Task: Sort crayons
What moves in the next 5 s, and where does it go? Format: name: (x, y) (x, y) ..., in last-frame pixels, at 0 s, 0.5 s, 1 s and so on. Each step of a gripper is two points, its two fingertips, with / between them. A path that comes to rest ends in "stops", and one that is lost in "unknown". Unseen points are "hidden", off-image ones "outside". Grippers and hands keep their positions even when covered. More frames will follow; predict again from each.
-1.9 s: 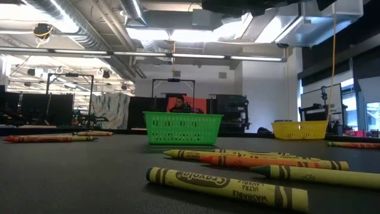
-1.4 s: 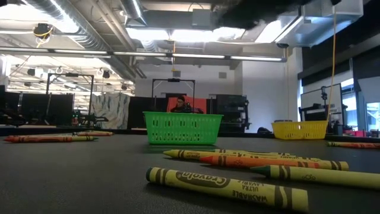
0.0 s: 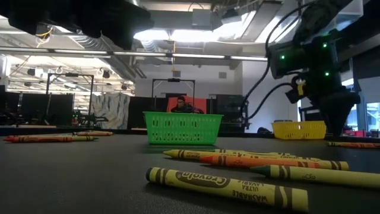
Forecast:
red crayon: (350, 144) (349, 144) (334, 138) (301, 123) (268, 108) (214, 65) (166, 29) (157, 29) (131, 25) (70, 5) hidden
left gripper: (154, 24)/(150, 14) (156, 21)/(151, 12) (157, 23)/(152, 13) (159, 26)/(155, 17) (160, 30)/(157, 21) (166, 36)/(162, 26) (170, 40)/(166, 29) (166, 32)/(162, 25) (144, 26)/(142, 21) (89, 5)/(83, 0) outside
right gripper: (337, 139)/(332, 136) (338, 143)/(334, 140) (325, 138)/(323, 135) (293, 119)/(291, 116) (261, 100)/(260, 97) (210, 54)/(210, 55) (165, 14)/(166, 18) (167, 11)/(170, 15) (196, 0)/(208, 3) outside outside

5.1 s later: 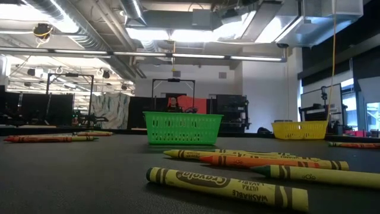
green crayon: (352, 144) (352, 144) (352, 144) (352, 144) (352, 144) (352, 144) (352, 144) (352, 144) (348, 144) (337, 142) (325, 140)
right gripper: outside (204, 10)/(205, 14) (202, 11)/(204, 15) (199, 5)/(202, 9) (229, 30)/(230, 32) (287, 82)/(286, 81) (331, 126)/(327, 124) (332, 142)/(328, 140) (332, 145)/(329, 142) (320, 140)/(317, 138) (307, 136)/(305, 133)

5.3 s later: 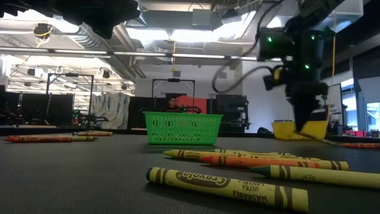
green crayon: (318, 139) (315, 146) (337, 151) (358, 155) (344, 147) (266, 105) (218, 80) hidden hidden hidden hidden
right gripper: (299, 133)/(297, 130) (289, 133)/(288, 131) (313, 132)/(326, 129) (348, 147)/(368, 144) (345, 151)/(342, 147) (264, 108)/(263, 104) (211, 89)/(212, 86) (200, 108)/(203, 106) (190, 126)/(194, 125) (235, 80)/(236, 76) (302, 98)/(296, 96)

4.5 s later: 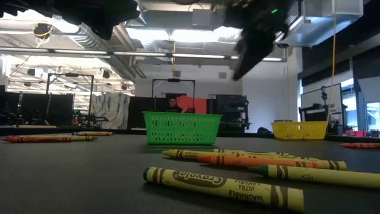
orange crayon: (365, 146) (365, 146) (365, 146) (365, 146) (361, 145) (360, 145) (333, 142) (281, 131) (242, 103) (204, 65) (166, 26)
left gripper: (141, 14)/(137, 4) (141, 14)/(137, 4) (141, 14)/(137, 4) (141, 14)/(137, 4) (141, 14)/(137, 4) (141, 14)/(137, 4) (141, 14)/(137, 4) (141, 14)/(137, 4) (142, 16)/(139, 6) (149, 30)/(146, 18) (156, 44)/(153, 31)
right gripper: (235, 80)/(236, 76) (302, 98)/(296, 96) (335, 128)/(332, 125) (350, 137)/(345, 134) (359, 144)/(354, 142) (359, 146)/(356, 143) (327, 143)/(324, 140) (278, 130)/(277, 127) (240, 99)/(239, 95) (202, 57)/(202, 58) (164, 16)/(166, 21)

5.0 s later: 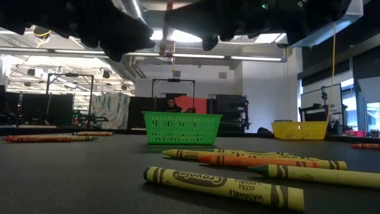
orange crayon: (166, 26) (145, 18) hidden hidden hidden hidden hidden hidden hidden hidden hidden
left gripper: (156, 44)/(153, 31) (157, 30)/(153, 17) (123, 24)/(119, 14) (89, 17)/(85, 10) outside outside outside outside outside (168, 39)/(166, 33) (159, 34)/(156, 27)
right gripper: (164, 16)/(166, 21) (144, 5)/(147, 10) outside outside outside outside outside (223, 17)/(230, 16) (270, 59)/(273, 56) (328, 111)/(325, 107) (346, 128)/(342, 124)

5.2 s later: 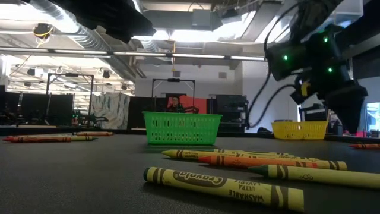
red-orange crayon: (373, 146) (370, 145) (367, 145) (354, 139) (302, 115) (224, 70) (174, 43) (163, 38) (163, 37) (132, 32) hidden
left gripper: (156, 32)/(152, 25) (157, 32)/(154, 25) (159, 32)/(156, 25) (161, 33)/(158, 27) (162, 43)/(159, 34) (164, 47)/(162, 38) (168, 50)/(167, 42) (172, 50)/(174, 42) (174, 46)/(176, 42) (142, 46)/(141, 40) outside
right gripper: (354, 134)/(349, 131) (354, 139)/(350, 136) (354, 143)/(351, 140) (344, 141)/(341, 138) (294, 113)/(291, 109) (219, 57)/(219, 57) (171, 29)/(173, 33) (160, 24)/(163, 29) (161, 22)/(164, 30) (187, 12)/(190, 18) (190, 20)/(193, 25)

